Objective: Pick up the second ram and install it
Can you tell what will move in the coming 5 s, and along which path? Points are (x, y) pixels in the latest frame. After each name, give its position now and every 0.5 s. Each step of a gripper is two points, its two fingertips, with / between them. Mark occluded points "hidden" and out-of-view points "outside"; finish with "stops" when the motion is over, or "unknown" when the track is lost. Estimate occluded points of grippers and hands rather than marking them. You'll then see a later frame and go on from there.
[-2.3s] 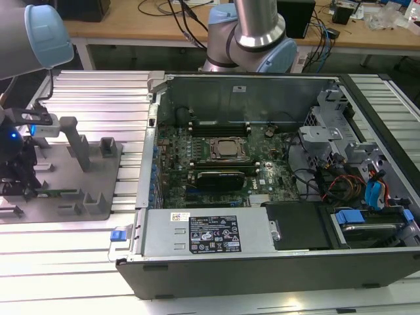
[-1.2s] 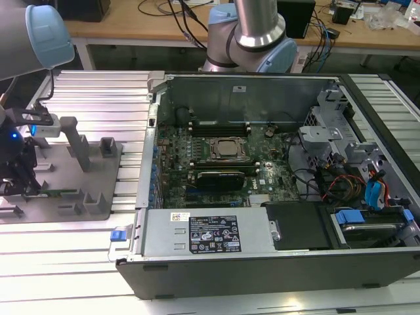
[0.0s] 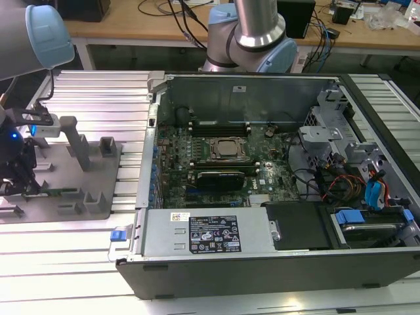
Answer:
green RAM stick: (46, 193) (46, 193) (46, 192) (45, 192) (42, 187) (39, 183) (35, 178) (28, 167) (20, 154) (12, 141) (3, 129)
gripper: (19, 208)/(19, 208) (19, 208)/(19, 208) (18, 207)/(18, 207) (18, 207)/(18, 207) (16, 205)/(16, 205) (13, 201)/(13, 201) (7, 195)/(7, 195) outside outside outside outside

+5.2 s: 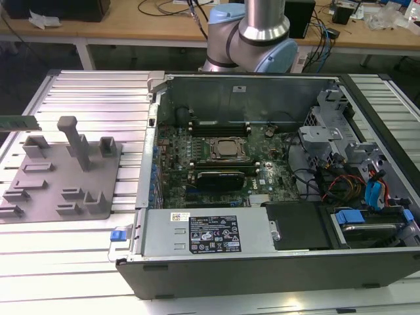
green RAM stick: (0, 123) (0, 115) (0, 110) (1, 110) (12, 110) (24, 110) (36, 110) (48, 111) (63, 111) (79, 111) (94, 111)
gripper: outside outside outside outside outside outside (9, 125)/(9, 125) (22, 125)/(22, 125) (35, 125)/(35, 125) (48, 125)/(48, 125) (71, 125)/(71, 125)

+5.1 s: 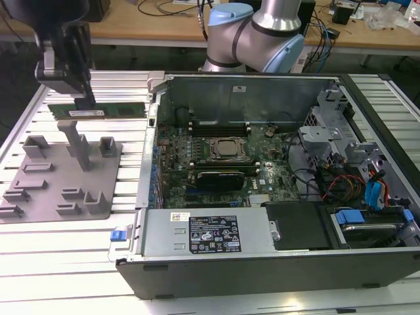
green RAM stick: (97, 111) (116, 111) (135, 111) (154, 111) (173, 111) (192, 111) (211, 111) (221, 114) (225, 117) (229, 121) (233, 124)
gripper: (74, 125)/(74, 125) (90, 125)/(90, 125) (106, 124)/(106, 124) (128, 124)/(128, 124) (154, 125)/(154, 125) (180, 125)/(180, 125) (199, 125)/(199, 125) (213, 125)/(213, 125) (213, 127)/(213, 127) (213, 132)/(213, 132) (220, 138)/(220, 138)

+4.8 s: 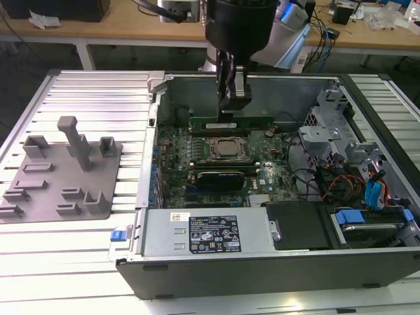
gripper: (217, 136)/(217, 136) (223, 139)/(223, 139) (226, 139)/(226, 139) (225, 138)/(225, 138) (224, 135)/(224, 135) (223, 132)/(223, 132) (221, 132)/(221, 132) (221, 136)/(221, 136) (219, 137)/(219, 137) (218, 140)/(218, 140) (217, 141)/(217, 141)

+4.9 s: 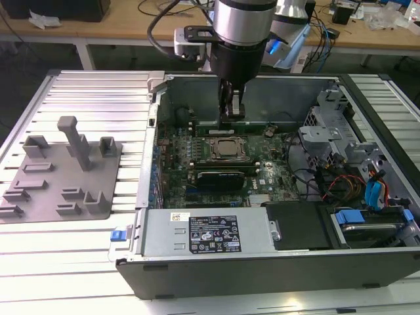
green RAM stick: (230, 131) (229, 134) (229, 138) (228, 140) (228, 140) (228, 142) (228, 146) (228, 147) stops
gripper: (217, 141)/(217, 141) (217, 146)/(217, 146) (216, 150)/(216, 150) (216, 151)/(216, 151) (216, 151)/(216, 151) (216, 151)/(216, 151) (215, 156)/(215, 156) (215, 158)/(215, 158) stops

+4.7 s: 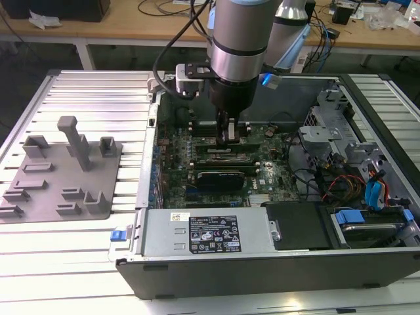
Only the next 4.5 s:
green RAM stick: (227, 149) (227, 151) (227, 151) (227, 151) (227, 153) (227, 154) (226, 155) stops
gripper: (215, 160)/(215, 160) (214, 162)/(214, 162) (214, 162)/(214, 162) (214, 162)/(214, 162) (214, 163)/(214, 163) (214, 165)/(214, 165) (214, 165)/(214, 165) stops

